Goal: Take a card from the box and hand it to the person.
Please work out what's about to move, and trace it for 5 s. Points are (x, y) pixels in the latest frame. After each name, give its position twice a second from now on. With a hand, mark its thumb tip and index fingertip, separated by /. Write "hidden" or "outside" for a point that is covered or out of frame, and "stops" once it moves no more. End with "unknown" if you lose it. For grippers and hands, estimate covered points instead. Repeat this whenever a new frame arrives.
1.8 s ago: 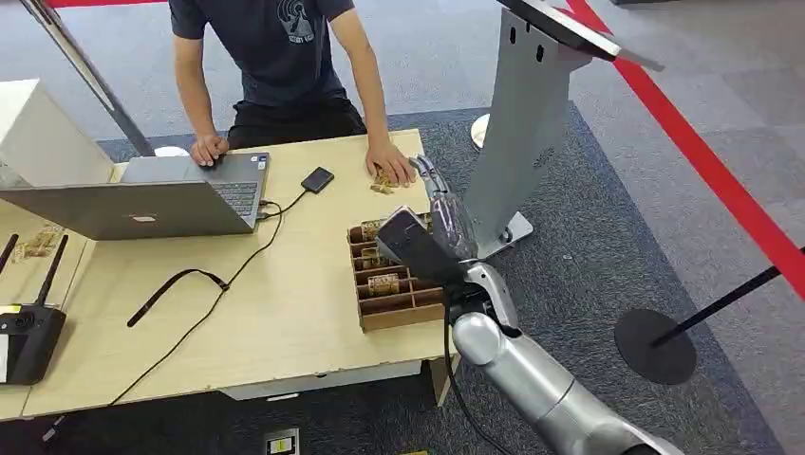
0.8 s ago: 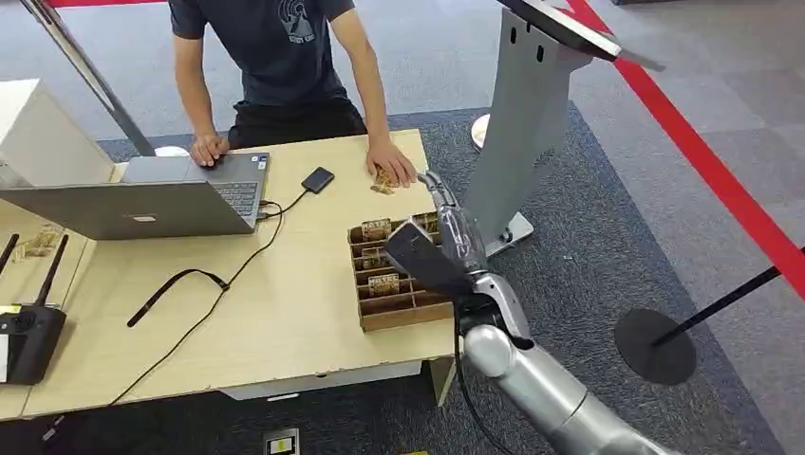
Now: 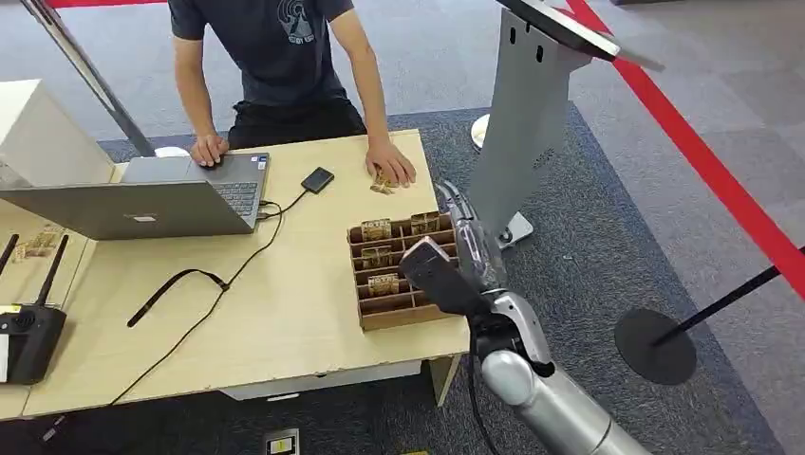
five-fingered robot hand: (410, 256)/(436, 185) (397, 245)/(425, 171) (384, 229)/(411, 155) (379, 219)/(400, 159) (378, 214)/(388, 174) (376, 208)/(377, 189) (384, 211)/(382, 190) (393, 216)/(392, 188) (403, 219)/(403, 191) (413, 221)/(414, 195) (423, 222)/(425, 199)

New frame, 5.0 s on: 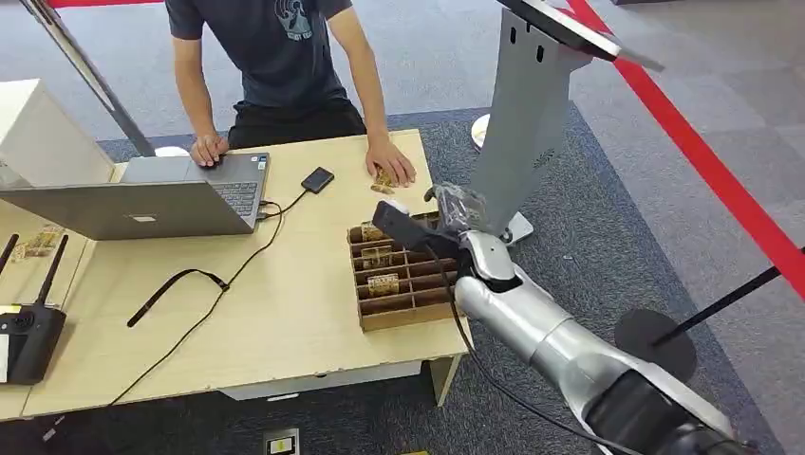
five-fingered robot hand: (423, 222)/(425, 199) (427, 223)/(430, 201) (431, 224)/(435, 204) (434, 224)/(438, 206) (437, 224)/(441, 208) (440, 225)/(443, 211) (434, 222)/(438, 208) (426, 221)/(431, 205) (419, 222)/(422, 205) stops

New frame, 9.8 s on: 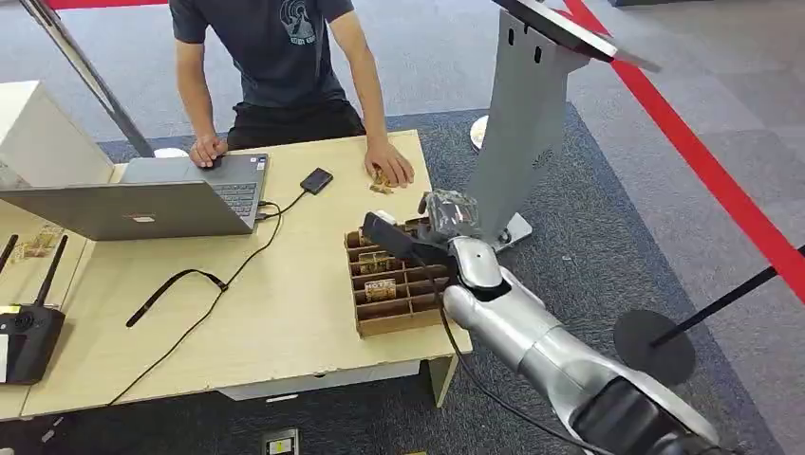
small gold card: (419, 227) (419, 227) (419, 227) (419, 227) (410, 221) (398, 211) (351, 195) (321, 186) (314, 185) (332, 192) (346, 194)
five-fingered robot hand: (416, 229)/(420, 212) (414, 230)/(418, 216) (413, 230)/(416, 220) (414, 229)/(418, 219) (406, 214)/(413, 209) (399, 214)/(399, 205) (366, 206)/(365, 199) (338, 199)/(338, 191) (330, 195)/(328, 187) (344, 202)/(344, 194) (354, 209)/(353, 195)
human hand on the right: (374, 177)/(395, 185) (374, 177)/(395, 185) (374, 177)/(395, 185) (374, 177)/(395, 185) (374, 178)/(395, 185) (374, 178)/(395, 185) (371, 176)/(392, 184) (371, 175)/(391, 182) (370, 173)/(389, 181) (361, 168)/(366, 185) (350, 176)/(341, 200)

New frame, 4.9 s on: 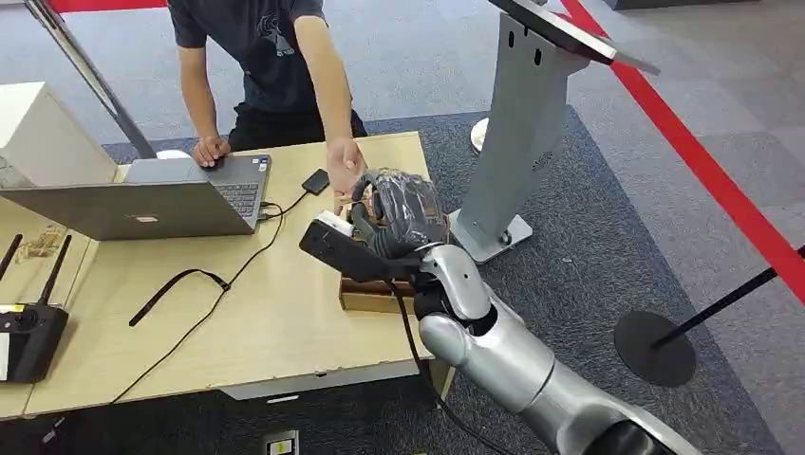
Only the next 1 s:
small gold card: (346, 199) (348, 177) (386, 178)
five-fingered robot hand: (355, 207)/(355, 199) (351, 214)/(346, 182) (330, 264)/(352, 177)
human hand on the right: (352, 176)/(340, 205) (343, 175)/(348, 182) (376, 160)/(387, 173)

